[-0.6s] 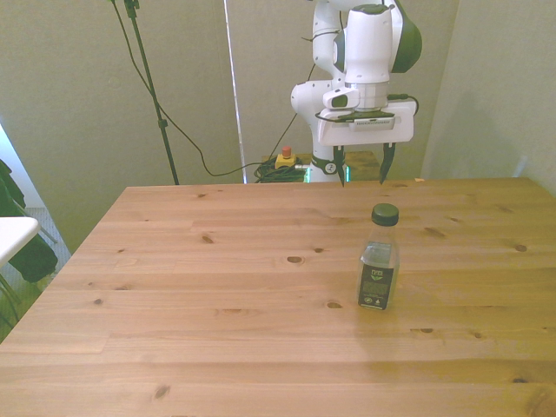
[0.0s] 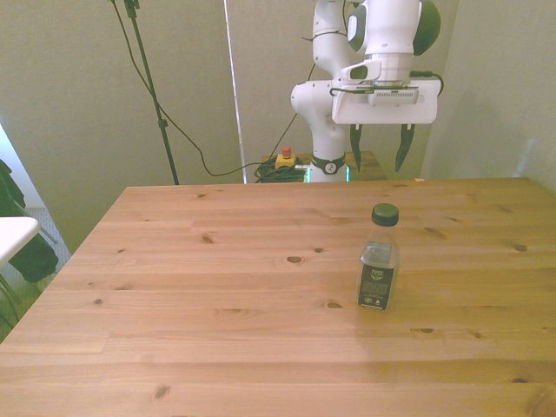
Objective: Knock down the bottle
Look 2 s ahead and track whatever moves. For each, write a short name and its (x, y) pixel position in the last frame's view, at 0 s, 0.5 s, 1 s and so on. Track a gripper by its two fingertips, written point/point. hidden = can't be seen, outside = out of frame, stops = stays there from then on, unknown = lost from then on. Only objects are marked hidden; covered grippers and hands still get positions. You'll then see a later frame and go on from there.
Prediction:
clear plastic bottle with dark cap: (379, 260) (379, 260) (379, 261) (377, 277) (374, 299)
robot gripper: (359, 171)/(397, 171) (364, 189)/(389, 189) (374, 213)/(385, 212) (380, 240)/(384, 241) (371, 270)/(374, 271)

